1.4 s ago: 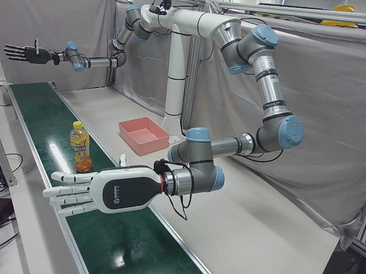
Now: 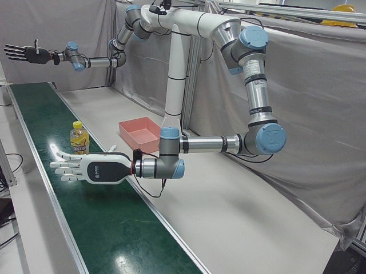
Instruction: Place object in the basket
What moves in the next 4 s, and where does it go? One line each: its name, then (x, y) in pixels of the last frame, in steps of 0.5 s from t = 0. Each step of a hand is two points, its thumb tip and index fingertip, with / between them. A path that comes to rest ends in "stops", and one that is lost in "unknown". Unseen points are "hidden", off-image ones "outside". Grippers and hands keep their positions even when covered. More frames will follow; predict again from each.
yellow-capped tea bottle: (81, 148) (80, 148) (79, 147) (85, 142) (96, 130) (108, 119) (122, 117) (132, 119) (140, 121)
right robot hand: (115, 146)/(57, 154) (105, 143)/(58, 147) (94, 139)/(58, 140) (95, 133)/(67, 132) (106, 124)/(82, 123) (117, 114)/(98, 113) (130, 113)/(114, 112) (140, 114)/(123, 114) (147, 116)/(130, 115)

